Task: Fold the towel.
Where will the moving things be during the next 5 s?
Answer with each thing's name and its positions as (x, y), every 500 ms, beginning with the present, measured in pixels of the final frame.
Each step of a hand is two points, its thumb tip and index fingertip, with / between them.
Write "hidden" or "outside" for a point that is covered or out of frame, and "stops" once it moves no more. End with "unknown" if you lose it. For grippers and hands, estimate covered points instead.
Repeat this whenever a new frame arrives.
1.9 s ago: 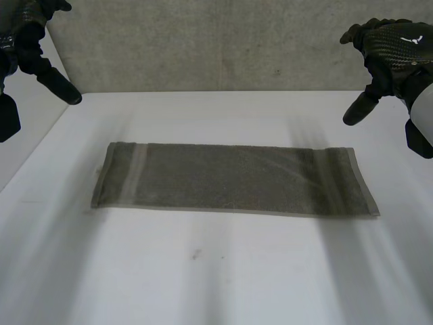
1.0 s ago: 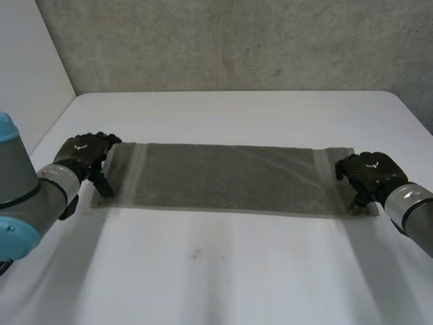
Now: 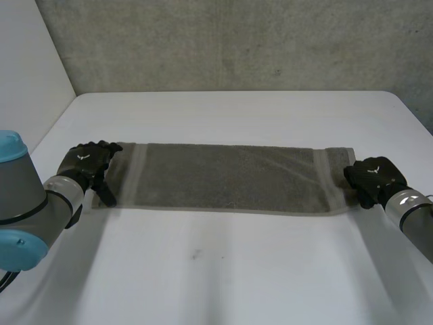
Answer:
grey towel: (233, 178) (232, 178) (232, 180) (233, 183) (233, 189) (232, 202) (230, 206) stops
left hand: (113, 204)/(121, 149) (110, 206)/(119, 171) (101, 201)/(112, 179) (90, 191)/(101, 176) (81, 185)/(92, 174) (81, 193)/(93, 176) (109, 247)/(131, 210) (117, 260)/(136, 227) (112, 255)/(128, 232) (106, 248)/(120, 234) (109, 253)/(124, 230)
right hand: (365, 206)/(353, 187) (369, 198)/(358, 179) (375, 196)/(363, 178) (382, 199)/(368, 183) (391, 201)/(375, 187) (409, 200)/(388, 189) (394, 204)/(377, 190) (385, 213)/(370, 197) (385, 215)/(370, 199) (386, 215)/(371, 199) (383, 220)/(366, 203)

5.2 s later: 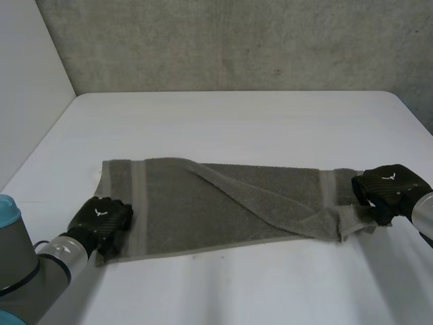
grey towel: (229, 208) (231, 207) (233, 202) (233, 139) (227, 106) (230, 153) (230, 158) (218, 153) (206, 147) (211, 148) (242, 156)
left hand: (110, 255)/(126, 229) (101, 243)/(115, 225) (94, 221)/(109, 206) (104, 73)/(112, 62) (114, 122)/(120, 108) (109, 178)/(119, 163) (107, 160)/(117, 146) (102, 127)/(110, 112) (98, 93)/(104, 77) (93, 87)/(98, 70) (90, 121)/(95, 105)
right hand: (382, 222)/(365, 205) (385, 230)/(367, 214) (396, 222)/(376, 209) (373, 74)/(365, 63) (356, 120)/(344, 109) (370, 187)/(354, 168) (353, 215)/(329, 161) (333, 205)/(314, 167) (313, 196)/(299, 172) (323, 175)/(310, 160) (376, 139)/(360, 122)

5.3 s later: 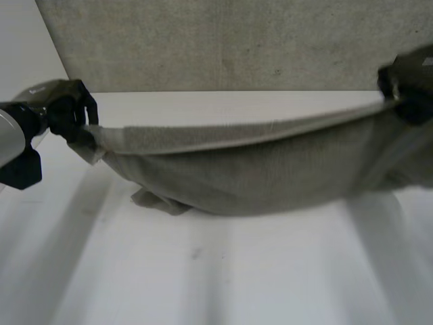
grey towel: (260, 161) (249, 102) (216, 89) (228, 138) (234, 173) (243, 195) (242, 187) stops
left hand: (88, 142)/(93, 126) (103, 29)/(109, 15) (95, 97)/(97, 84) (91, 140)/(94, 128) (86, 195)/(91, 182) (76, 230)/(84, 216) (100, 186)/(105, 174) (114, 176)/(120, 160) (117, 179)/(122, 147) (115, 198)/(125, 154) (114, 216)/(129, 170)
right hand: (408, 116)/(390, 99) (384, 28)/(378, 17) (336, 114)/(324, 96) (340, 173)/(332, 159) (381, 200)/(367, 186) (419, 207)/(402, 193) (369, 166)/(359, 153) (356, 160)/(347, 147) (357, 158)/(346, 122) (359, 176)/(344, 123) (362, 208)/(344, 157)

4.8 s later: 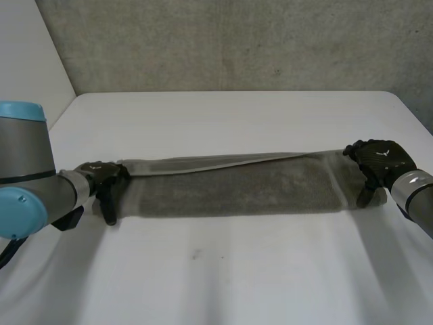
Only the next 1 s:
left hand: (112, 223)/(129, 178) (116, 205)/(131, 159) (118, 193)/(125, 140)
right hand: (361, 205)/(344, 153) (363, 213)/(344, 162) (374, 202)/(361, 183)

